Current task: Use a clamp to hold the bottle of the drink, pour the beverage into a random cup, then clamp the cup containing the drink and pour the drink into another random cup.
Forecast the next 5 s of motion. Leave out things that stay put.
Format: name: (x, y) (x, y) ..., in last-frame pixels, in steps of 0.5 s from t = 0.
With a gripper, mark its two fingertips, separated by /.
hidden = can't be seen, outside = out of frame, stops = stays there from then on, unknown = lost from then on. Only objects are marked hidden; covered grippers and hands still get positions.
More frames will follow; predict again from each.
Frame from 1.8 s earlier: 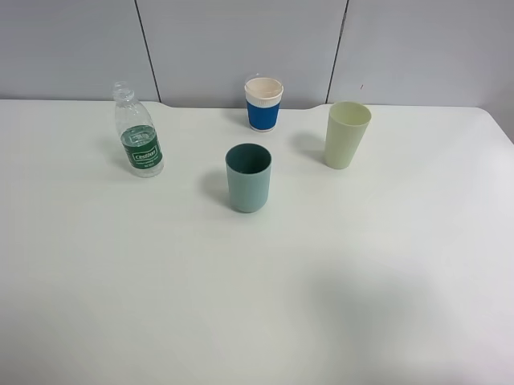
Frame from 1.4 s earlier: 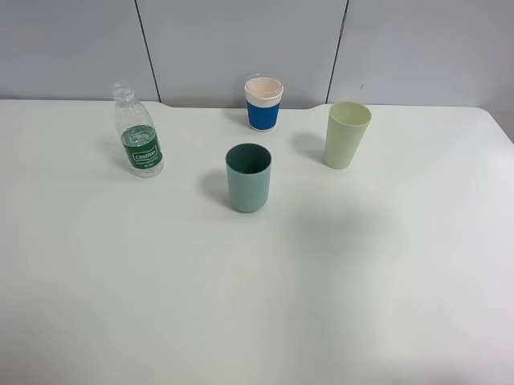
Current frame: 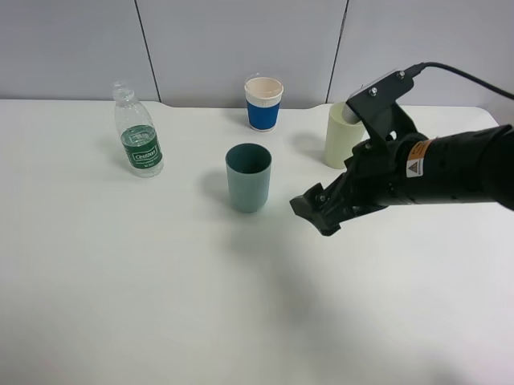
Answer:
teal plastic cup: (248, 177) (248, 177) (248, 177) (248, 177) (248, 177) (248, 177) (247, 178) (248, 171) (260, 141) (296, 86) (318, 30)
black robot gripper: (292, 205)/(294, 200) (277, 218)/(279, 213) (262, 218)/(267, 215) (257, 217)/(291, 189) (242, 214)/(282, 172) (223, 203)/(261, 166) (223, 201)/(258, 168) (228, 189)/(259, 163) (241, 160)/(271, 135) (274, 105)/(306, 81) (294, 51)/(328, 29)

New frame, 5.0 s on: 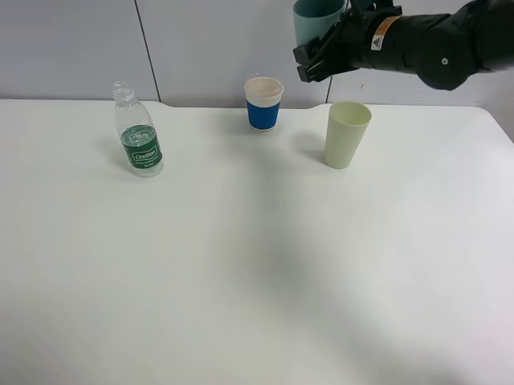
teal plastic cup: (318, 30) (315, 41) (310, 45) (305, 48) (304, 49) (301, 46) (299, 42) (300, 38) (302, 35) stops
black robot gripper: (294, 51)/(328, 29) (294, 55)/(321, 33) (290, 57)/(315, 36) (285, 58)/(310, 38) (286, 62)/(307, 38) (286, 63)/(305, 36) (286, 63)/(304, 32) (290, 63)/(304, 29) (293, 63)/(304, 26) stops

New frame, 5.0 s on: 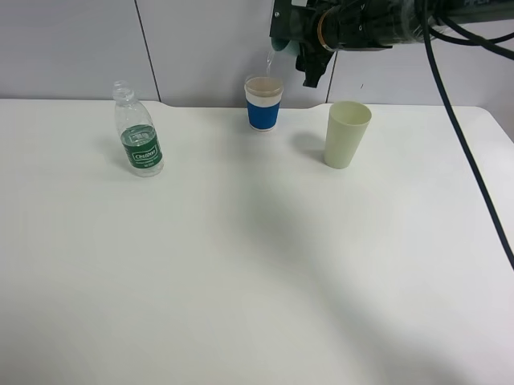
black robot gripper: (296, 63)/(304, 24) (298, 63)/(305, 23) (300, 62)/(306, 22) (304, 62)/(308, 21) (306, 62)/(308, 20) (305, 62)/(306, 19) (303, 62)/(303, 19) (304, 61)/(303, 18) (305, 61)/(303, 18) (308, 61)/(303, 17) (310, 61)/(302, 16)

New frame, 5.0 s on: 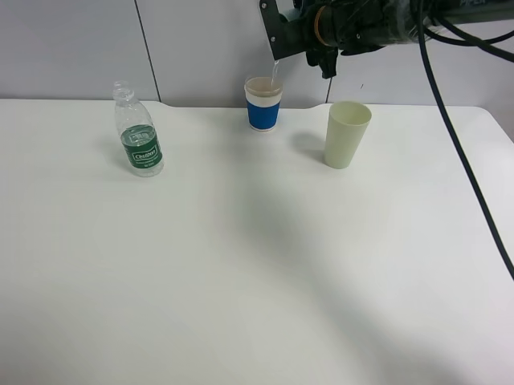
teal plastic cup: (309, 25) (309, 25) (309, 25) (304, 25) (281, 14) (258, 2) (246, 37) (237, 84) (228, 131) (225, 158) (225, 170)
black robot gripper: (310, 61)/(302, 16) (310, 61)/(302, 16) (309, 61)/(302, 16) (303, 61)/(300, 17) (269, 34)/(283, 9) (236, 7)/(267, 2) (222, 44)/(257, 36) (213, 96)/(248, 80) (204, 149)/(240, 125) (203, 176)/(237, 150) (204, 187)/(236, 162)

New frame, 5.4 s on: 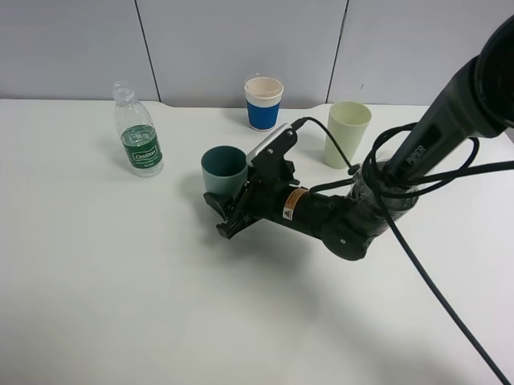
black robot gripper: (205, 196)/(235, 171) (198, 189)/(242, 150) (206, 123)/(248, 94) (310, 63)/(317, 56) (432, 31)/(435, 19) outside outside outside outside outside outside

